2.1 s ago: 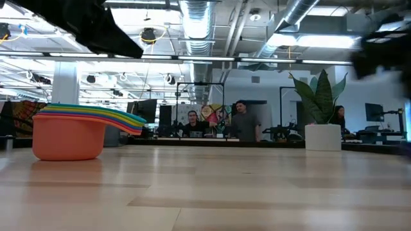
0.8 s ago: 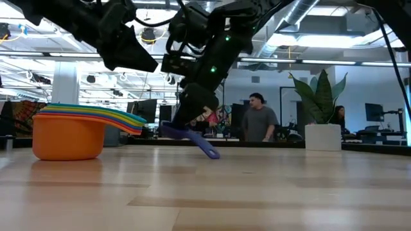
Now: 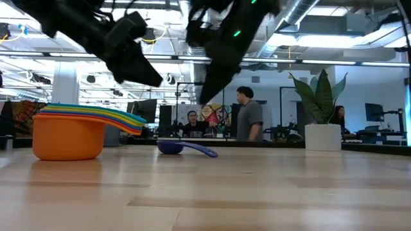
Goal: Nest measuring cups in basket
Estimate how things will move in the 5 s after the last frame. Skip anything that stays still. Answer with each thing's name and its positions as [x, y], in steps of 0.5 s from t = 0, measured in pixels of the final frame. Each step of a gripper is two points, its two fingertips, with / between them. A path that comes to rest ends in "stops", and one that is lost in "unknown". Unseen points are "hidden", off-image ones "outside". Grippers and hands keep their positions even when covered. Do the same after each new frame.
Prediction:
purple measuring cup: [182, 148] [182, 148] [182, 148] [178, 148] [168, 124] [123, 81] [97, 91] [92, 103] [90, 108] stops
robot's left gripper: [160, 83]/[161, 81] [181, 111]/[182, 110] [182, 135]/[181, 136] [173, 148]/[171, 149] [171, 137]/[171, 137] [116, 81]/[116, 80] [84, 100]/[84, 100] [79, 102]/[78, 100] [85, 100]/[84, 98] [88, 89]/[86, 86] [103, 74]/[101, 72]
robot's right gripper: [197, 112]/[199, 111] [240, 92]/[243, 94] [247, 109]/[250, 111] [252, 112]/[254, 113] [250, 111]/[253, 112] [247, 108]/[251, 109] [239, 104]/[243, 105] [230, 99]/[238, 102] [226, 96]/[236, 101] stops

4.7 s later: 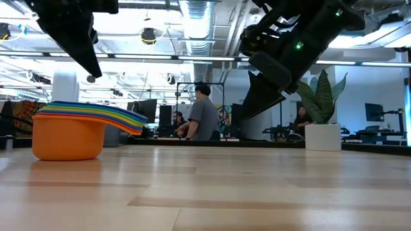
robot's left gripper: [101, 75]/[99, 74] [102, 72]/[100, 71] [104, 55]/[103, 54] [87, 85]/[80, 90] [85, 88]/[79, 93] [94, 82]/[89, 86] [101, 16]/[107, 11] [97, 55]/[103, 51] [111, 65]/[74, 56] outside outside

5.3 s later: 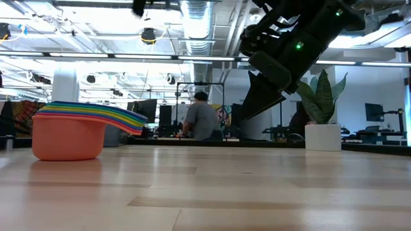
robot's left gripper: outside [154, 67]/[160, 46] [229, 44]/[227, 35] [155, 3]/outside [128, 33]/[123, 23] [126, 59]/[121, 50] [117, 99]/[116, 96] [109, 109]/[114, 106] [121, 43]/[113, 30] [102, 25]/[92, 15] [102, 47]/[101, 46]

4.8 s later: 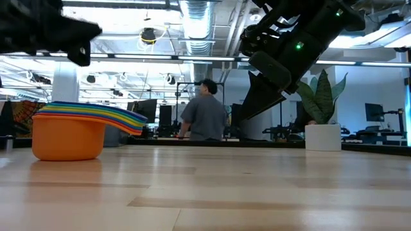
robot's left gripper: [99, 26]/[96, 23] [99, 61]/[99, 61] [103, 63]/[103, 63] stops

